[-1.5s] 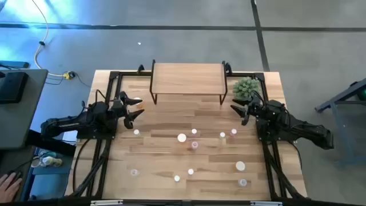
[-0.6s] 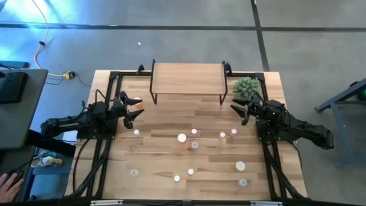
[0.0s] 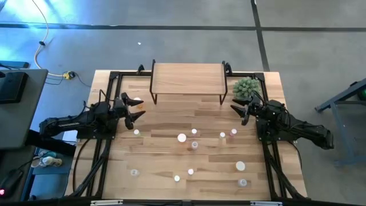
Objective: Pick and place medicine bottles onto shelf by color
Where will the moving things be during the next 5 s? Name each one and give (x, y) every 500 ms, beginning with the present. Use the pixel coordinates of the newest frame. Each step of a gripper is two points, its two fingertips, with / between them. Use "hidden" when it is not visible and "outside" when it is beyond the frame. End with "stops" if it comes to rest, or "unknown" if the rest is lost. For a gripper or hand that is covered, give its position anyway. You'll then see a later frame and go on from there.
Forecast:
robot's left gripper: (144, 102)/(146, 112) (143, 103)/(145, 114) (144, 99)/(146, 110) (145, 104)/(147, 115) (138, 119)/(140, 130) (137, 122)/(142, 131) (133, 126)/(139, 134) (133, 128)/(139, 135) (134, 130)/(137, 134) (136, 130)/(138, 134) (153, 107)/(155, 111)

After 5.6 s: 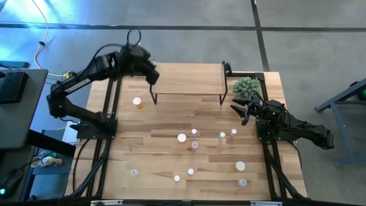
small yellow bottle with white cap: (153, 64) hidden hidden hidden hidden hidden (163, 68) hidden hidden (163, 68) (163, 68)
robot's left gripper: (152, 62)/(155, 65) (157, 56)/(160, 59) (160, 63)/(163, 65) (160, 67)/(163, 70) (160, 67)/(163, 70) (161, 65)/(165, 69) (162, 55)/(166, 59) (167, 64)/(170, 70) (168, 80)/(171, 86) (168, 98)/(171, 104) (168, 111)/(169, 117)

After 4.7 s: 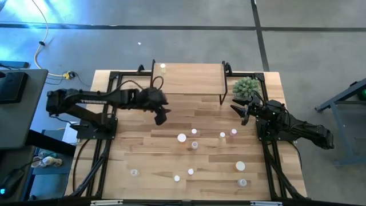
small pink bottle with white cap: (194, 133) (194, 133) (194, 133) (194, 133) (194, 133) (194, 133) (194, 133) (194, 133) (194, 133) (193, 122) (190, 96)
robot's left gripper: (168, 104)/(170, 110) (167, 112)/(169, 118) stops
robot's right gripper: (230, 105)/(232, 100) (231, 104)/(232, 99) (236, 100)/(236, 94) (227, 101)/(228, 93) (208, 120)/(208, 111) (199, 134)/(198, 125) (194, 136)/(193, 127) (193, 137)/(192, 129) (193, 135)/(193, 131) (187, 130)/(187, 126) (179, 106)/(180, 102)

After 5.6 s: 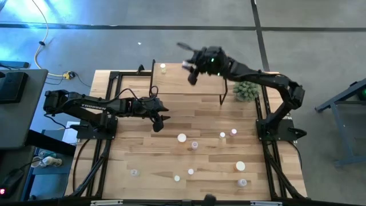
small pink bottle with white cap: (186, 65) (187, 59) (180, 70) stops
robot's left gripper: (168, 111)/(170, 117) (168, 111)/(170, 117) (168, 111)/(170, 117) (168, 111)/(170, 117) (168, 111)/(170, 117) (168, 111)/(170, 117) (168, 111)/(170, 117) (167, 107)/(170, 116) (171, 111)/(172, 122) (177, 123)/(176, 134) (181, 129)/(180, 141)
robot's right gripper: (183, 65)/(185, 61) (184, 59)/(186, 56) (178, 70)/(180, 67) (178, 70)/(180, 67) (178, 71)/(180, 68) (177, 71)/(180, 66) (179, 67)/(182, 62) (189, 63)/(192, 57) (202, 65)/(205, 59) (211, 72)/(214, 65) (210, 77)/(212, 71)

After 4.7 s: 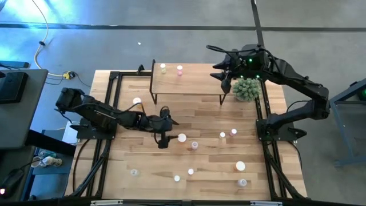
large orange bottle with white cap: (182, 139) (182, 139) (182, 139) (182, 139) (182, 139) (182, 137) (182, 127) (182, 116) (181, 105) (181, 101) (182, 99)
robot's left gripper: (179, 125)/(178, 137) (181, 130)/(181, 142) (183, 132)/(183, 143) (184, 133)/(184, 144) (184, 134)/(184, 143) (184, 135)/(184, 143) (185, 126)/(186, 134) (184, 111)/(185, 119) (182, 100)/(183, 108) (182, 96)/(184, 104) (182, 93)/(184, 102)
robot's right gripper: (211, 74)/(213, 68) (210, 78)/(213, 71) (210, 78)/(213, 71) (210, 78)/(213, 71) (210, 78)/(213, 71) (211, 78)/(213, 72) (211, 81)/(214, 71) (210, 89)/(212, 78) (198, 101)/(198, 89) (189, 105)/(188, 93) (185, 105)/(184, 93)

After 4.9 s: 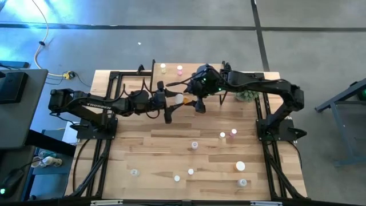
large orange bottle with white cap: (182, 100) (182, 98) (183, 97) (184, 95) (191, 85) (203, 69) (202, 66) (200, 66) (197, 67) stops
robot's left gripper: (182, 94)/(184, 102) (182, 92)/(184, 101) (182, 92)/(184, 100) (181, 89)/(184, 100) (177, 84)/(182, 95) stops
robot's right gripper: (185, 105)/(184, 93) (183, 104)/(183, 94) (183, 102)/(183, 96) (184, 101)/(184, 94) (190, 90)/(191, 84) (203, 73)/(205, 66) (199, 73)/(202, 68) (198, 68)/(202, 64) (193, 68)/(198, 66) (192, 71)/(197, 69) (192, 72)/(198, 70)

